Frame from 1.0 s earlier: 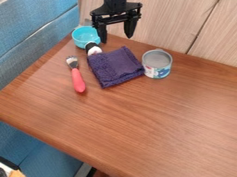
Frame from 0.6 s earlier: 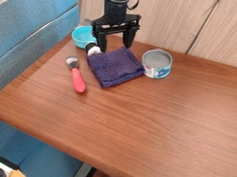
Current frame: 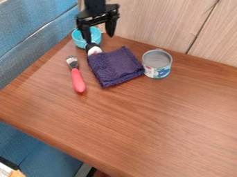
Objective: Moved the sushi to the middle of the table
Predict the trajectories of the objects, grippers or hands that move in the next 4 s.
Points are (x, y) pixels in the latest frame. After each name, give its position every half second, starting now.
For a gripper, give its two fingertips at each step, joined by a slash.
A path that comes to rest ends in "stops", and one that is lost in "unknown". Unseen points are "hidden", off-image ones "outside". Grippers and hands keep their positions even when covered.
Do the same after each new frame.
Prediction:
black and white sushi roll: (93, 49) (93, 49) (93, 49) (96, 45) (110, 32) (135, 52) (160, 87) (164, 105) (166, 106)
black robot gripper: (88, 43)/(111, 37) (83, 52)/(103, 47) (86, 56)/(101, 52) (89, 52)/(104, 49) (102, 39)/(118, 35) (126, 59)/(144, 57) (148, 93)/(170, 94) (151, 109)/(175, 113) (149, 108)/(179, 112)

